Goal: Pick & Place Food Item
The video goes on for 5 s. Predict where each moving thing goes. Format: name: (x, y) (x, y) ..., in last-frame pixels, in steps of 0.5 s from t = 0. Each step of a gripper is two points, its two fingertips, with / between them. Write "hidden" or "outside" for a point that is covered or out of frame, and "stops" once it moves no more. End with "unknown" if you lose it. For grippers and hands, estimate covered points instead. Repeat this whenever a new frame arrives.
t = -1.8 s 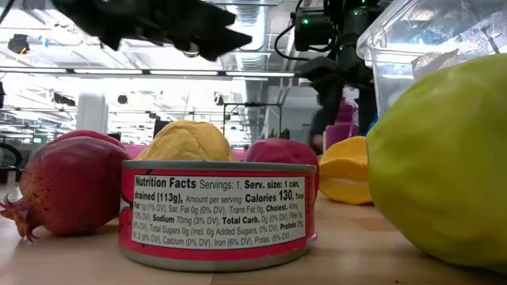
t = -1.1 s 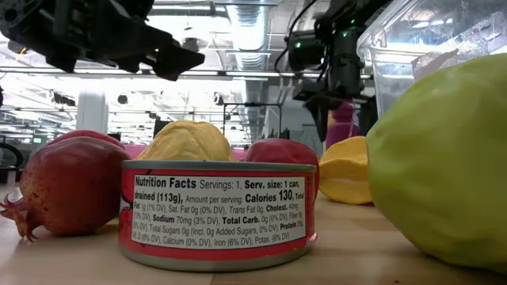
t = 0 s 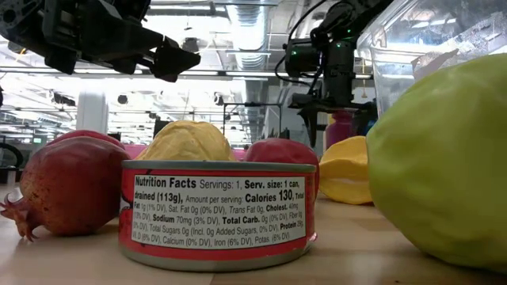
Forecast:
dark red pomegranate: hidden hidden hidden hidden (281, 131) hidden hidden hidden (354, 2) hidden hidden
robot's left gripper: (198, 59)/(162, 41) (198, 60)/(161, 43) (197, 62)/(161, 46) (197, 62)/(161, 46) (196, 64)/(159, 49) (195, 67)/(158, 51) (194, 69)/(157, 52) (193, 73)/(156, 56) (191, 79)/(153, 63) (194, 78)/(160, 62) (201, 71)/(174, 52)
robot's right gripper: (312, 146)/(348, 149) (312, 152)/(347, 155) (304, 170)/(338, 171) (299, 154)/(327, 155) (249, 121)/(271, 124) (229, 76)/(251, 77) (176, 8)/(197, 17) outside outside outside outside

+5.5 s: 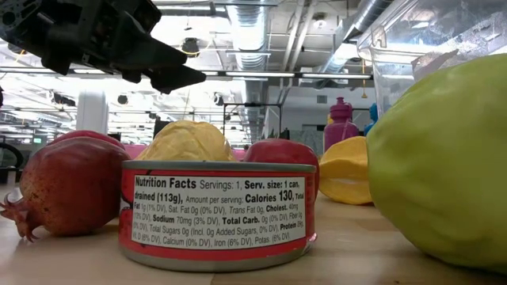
dark red pomegranate: hidden hidden (459, 9) (457, 18) (454, 31) (452, 42) hidden hidden hidden hidden hidden
robot's left gripper: (205, 77)/(187, 60) (206, 78)/(192, 62) (206, 79)/(193, 64) (207, 79)/(194, 64) (206, 79)/(193, 64) (206, 79)/(193, 65) (212, 66)/(200, 49) (242, 71)/(231, 57) (241, 78)/(228, 67) (240, 81)/(227, 72) (237, 87)/(223, 79)
robot's right gripper: outside outside outside outside/(456, 76) outside/(472, 79) outside/(449, 70) outside/(380, 5) (310, 11)/(317, 41) (323, 83)/(328, 105) (319, 118)/(320, 129) (326, 130)/(327, 140)

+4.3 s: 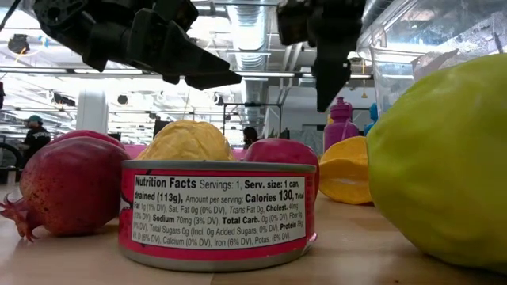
robot's left gripper: (241, 79)/(229, 69) (239, 84)/(226, 75) (214, 64)/(201, 56) (187, 55)/(174, 43) (187, 55)/(174, 43) (187, 56)/(176, 45) (187, 56)/(176, 46) (189, 48)/(174, 32) (202, 53)/(185, 37) stops
robot's right gripper: (318, 98)/(319, 114) (324, 130)/(324, 140) (326, 131)/(327, 140) (334, 146)/(335, 155) (345, 164)/(344, 169) (341, 166)/(341, 167) (316, 136)/(316, 136) (257, 30)/(257, 30) outside outside outside

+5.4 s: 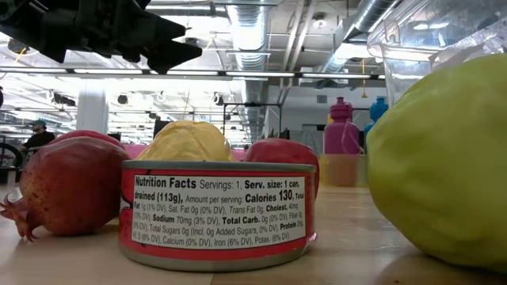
yellow star fruit: hidden hidden hidden hidden hidden (391, 1) (472, 10) (468, 40) (467, 57) stops
robot's left gripper: (201, 51)/(185, 33) (200, 56)/(184, 38) (201, 56)/(185, 39) (201, 56)/(185, 39) (201, 56)/(185, 39) (200, 58)/(184, 41) (200, 59)/(184, 42) (200, 61)/(185, 44) (200, 61)/(185, 45) (200, 62)/(187, 44) (186, 61)/(171, 44)
robot's right gripper: outside outside outside outside outside outside outside outside outside outside outside/(232, 2)

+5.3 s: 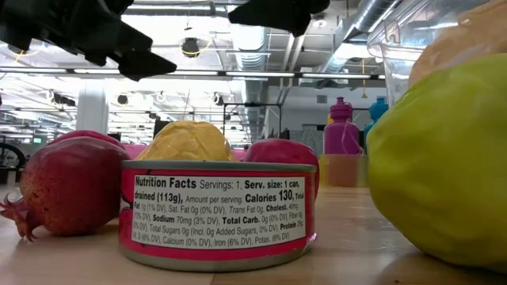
bright red round fruit: (86, 164) (86, 164) (86, 164) (86, 164) (86, 164) (86, 164) (85, 163) (92, 143) (141, 68) (167, 47) (194, 26)
robot's left gripper: (176, 68)/(153, 46) (179, 65)/(163, 47) (178, 73)/(163, 57) (134, 91)/(96, 66) (110, 126)/(40, 108) (115, 141)/(46, 138) (114, 141)/(44, 137) (115, 159)/(59, 164) (163, 68)/(143, 54) (188, 38)/(177, 10) (207, 34)/(196, 2)
robot's right gripper: (220, 6)/(227, 28) (212, 25)/(224, 41) (222, 50)/(231, 61) (228, 61)/(236, 70) (229, 62)/(236, 71) (228, 62)/(236, 71) (227, 59)/(235, 69) (226, 57)/(234, 67) (214, 21)/(223, 37) (227, 53)/(234, 34) (216, 46)/(229, 16)

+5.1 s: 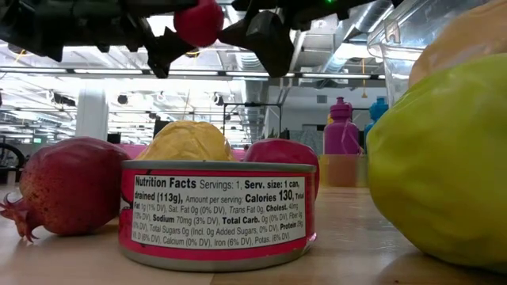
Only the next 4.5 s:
bright red round fruit: (199, 21) (203, 21) (206, 19) (206, 19) (208, 21) (208, 21) (210, 20) (212, 18) (213, 14) hidden
robot's left gripper: (208, 35)/(199, 4) (212, 35)/(205, 5) (213, 31)/(207, 3) (214, 31)/(206, 2) (215, 35)/(209, 7) (215, 35)/(209, 7) (215, 35)/(209, 7) (215, 34)/outside (202, 39)/(182, 3) (187, 74)/(166, 49)
robot's right gripper: (218, 44)/(231, 14) (226, 47)/(242, 15) (219, 45)/(238, 7) (212, 47)/(232, 12) (203, 45)/(221, 11) (202, 46)/(218, 17) (205, 36)/(215, 20) (208, 35)/(218, 19) (214, 31)/(224, 13) outside

